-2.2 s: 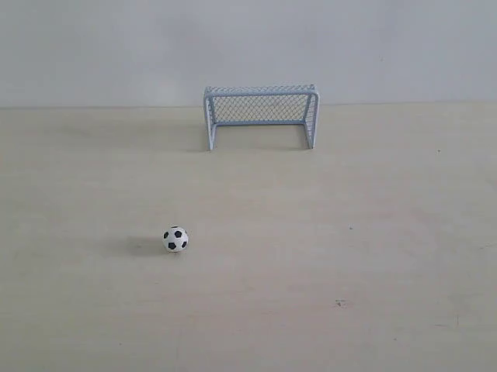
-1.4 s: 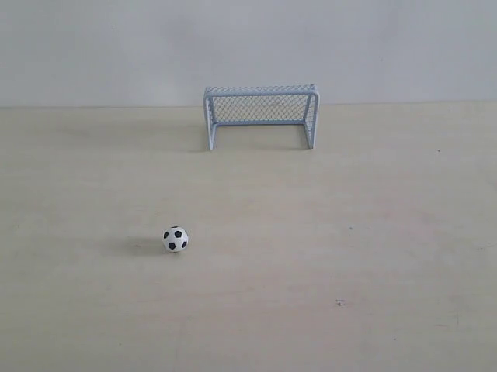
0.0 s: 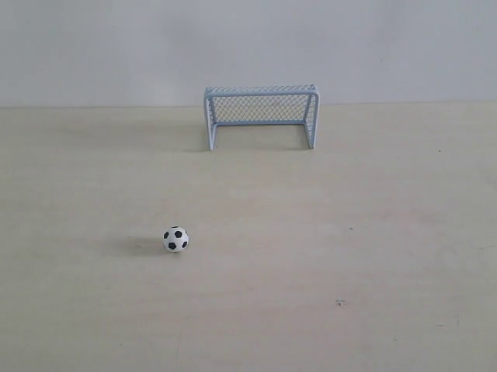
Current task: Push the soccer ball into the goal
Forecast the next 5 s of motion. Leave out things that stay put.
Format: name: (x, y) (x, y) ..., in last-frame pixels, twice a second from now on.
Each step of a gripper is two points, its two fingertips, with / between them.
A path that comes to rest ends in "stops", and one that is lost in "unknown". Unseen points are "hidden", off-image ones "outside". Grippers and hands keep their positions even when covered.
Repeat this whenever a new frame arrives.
robot's right gripper: outside outside (426, 18)/(426, 18) (281, 162)/(281, 162) (165, 238)/(165, 238) (143, 273)/(143, 273) (154, 258)/(154, 258) (150, 266)/(150, 266) (123, 286)/(123, 286) (102, 302)/(102, 302) (126, 280)/(126, 280)

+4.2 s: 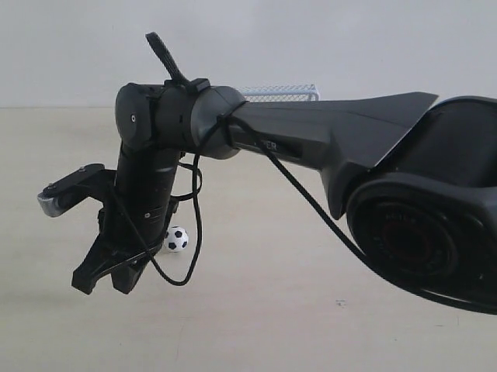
black and white soccer ball: (175, 239) (175, 239) (175, 239) (175, 239) (175, 239) (175, 239) (257, 160) (280, 144) (236, 162) (197, 181) (150, 205)
robot's right gripper: (122, 288)/(122, 288) (119, 282)/(119, 282) (111, 289)/(111, 289) (130, 276)/(130, 276) (138, 273)/(138, 273) (136, 276)/(136, 276) (216, 162)/(216, 162) (237, 204)/(237, 204) (315, 292)/(315, 292) (312, 298)/(312, 298) (316, 254)/(316, 254)

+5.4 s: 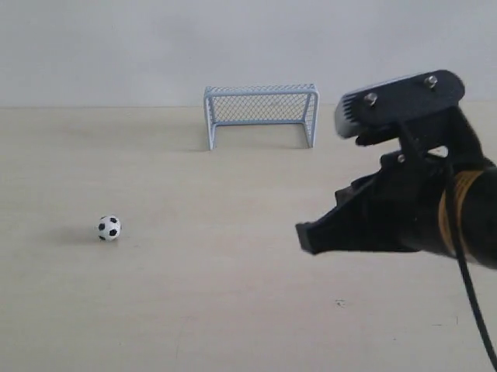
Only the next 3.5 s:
black and white soccer ball: (109, 228) (40, 268) hidden hidden hidden hidden hidden hidden
robot's right gripper: (347, 195)/(347, 195) outside outside outside outside outside stops

